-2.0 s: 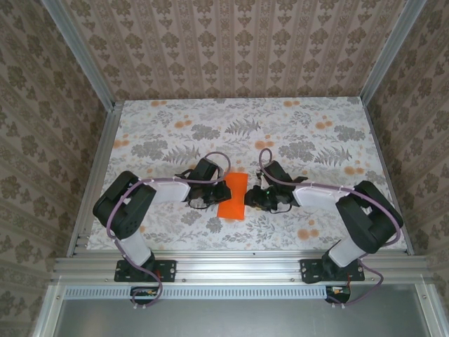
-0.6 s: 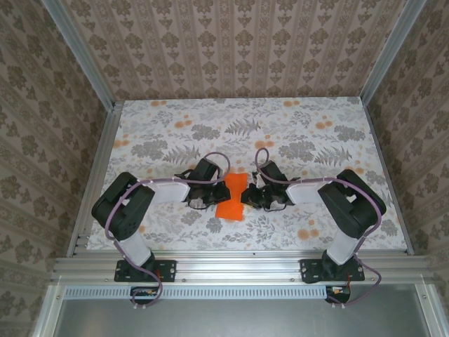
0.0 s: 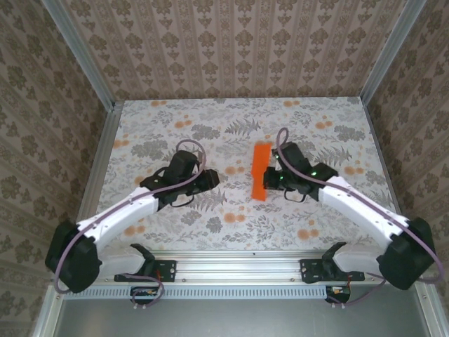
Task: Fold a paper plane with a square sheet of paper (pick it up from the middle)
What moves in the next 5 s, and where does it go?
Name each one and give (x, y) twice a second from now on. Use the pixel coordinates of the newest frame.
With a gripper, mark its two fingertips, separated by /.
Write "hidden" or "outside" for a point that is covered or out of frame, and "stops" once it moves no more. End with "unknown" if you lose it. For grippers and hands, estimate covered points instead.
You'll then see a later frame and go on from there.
orange paper sheet: (261, 171) (276, 185) (249, 196) (249, 197) (250, 197) (250, 197) (251, 196) (252, 196) stops
robot's left gripper: (209, 181)/(217, 178) (189, 184)/(198, 181) (181, 185)/(192, 180) (208, 193)/(219, 190) (228, 196)/(238, 194) (232, 195)/(240, 193) (235, 191)/(243, 189) (236, 190)/(243, 189) (233, 188)/(243, 187) (246, 203)/(260, 212) (248, 209)/(260, 222)
robot's right gripper: (265, 180)/(265, 180) (280, 187)/(280, 187) (240, 203)/(245, 201) (260, 191)/(273, 192) (258, 195)/(267, 197) (255, 200)/(263, 202) (255, 203)/(263, 205) (256, 193)/(263, 196) (259, 195)/(259, 195) stops

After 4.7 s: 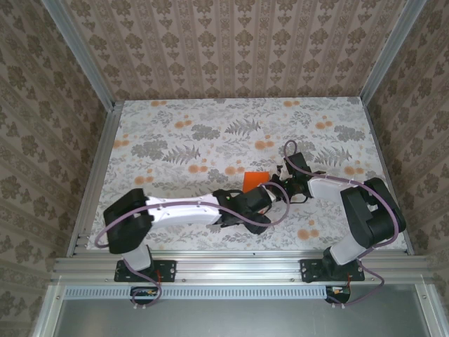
robot's left gripper: (250, 210)/(263, 222) (249, 206)/(260, 217) (253, 209)/(254, 210) (255, 209)/(255, 209) (256, 210)/(256, 210) (257, 205)/(258, 205) (252, 202)/(253, 202) (249, 198)/(249, 198) stops
robot's right gripper: (261, 194)/(261, 194) (261, 194)/(261, 195) (261, 194)/(262, 195) (265, 187)/(270, 191) (261, 183)/(263, 183) (260, 187)/(261, 188) stops

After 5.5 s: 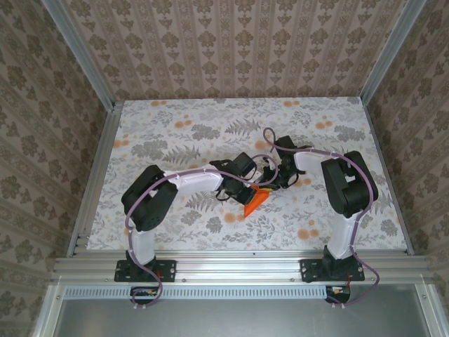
robot's right gripper: (259, 189)/(260, 189) (258, 184)/(260, 184) (259, 185)/(261, 185) (260, 185)/(261, 185) (260, 185)/(261, 185) (260, 185)/(261, 185) (260, 185)/(261, 185) (259, 185)/(261, 185) (268, 175)/(270, 176) (259, 190)/(260, 190) (260, 196)/(260, 197)

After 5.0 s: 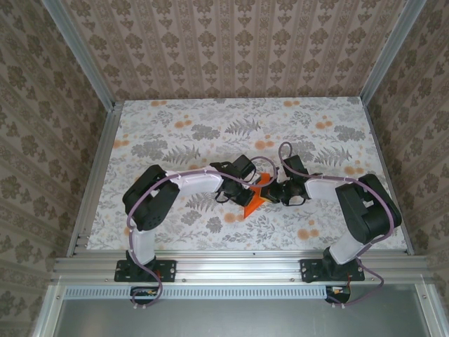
robot's right gripper: (260, 196)/(260, 197) (263, 199)/(263, 199) (263, 194)/(264, 195) (263, 195)/(264, 196) (266, 190)/(266, 191) (266, 189)/(266, 190) (258, 194)/(259, 195) (257, 197)/(258, 198) (255, 202)/(256, 202) (255, 203)/(256, 204) (252, 207)/(253, 208)

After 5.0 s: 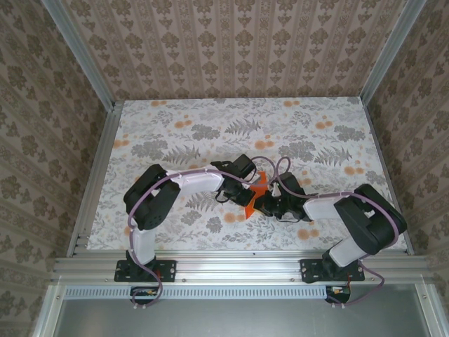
robot's left gripper: (246, 202)/(246, 202) (246, 202)/(246, 202) (245, 201)/(246, 201) (245, 201)/(245, 201) (245, 201)/(245, 201) (245, 201)/(245, 201) (244, 200)/(246, 201) (237, 183)/(243, 186) (245, 195)/(245, 195) stops
robot's right gripper: (252, 207)/(253, 208) (251, 206)/(252, 207) (248, 210)/(248, 210) (247, 211)/(248, 212) (245, 214)/(246, 214) (244, 216)/(245, 216) (252, 209)/(253, 209) (267, 195)/(268, 196) (256, 192)/(257, 193) stops

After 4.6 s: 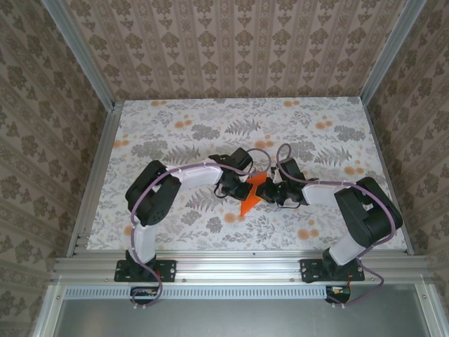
robot's right gripper: (255, 195)/(256, 195) (258, 192)/(259, 193) (264, 187)/(265, 188) (257, 191)/(257, 191) (246, 207)/(246, 208) (242, 213)/(242, 213) (263, 193)/(268, 196) (262, 193)/(267, 198) (259, 191)/(263, 194) stops

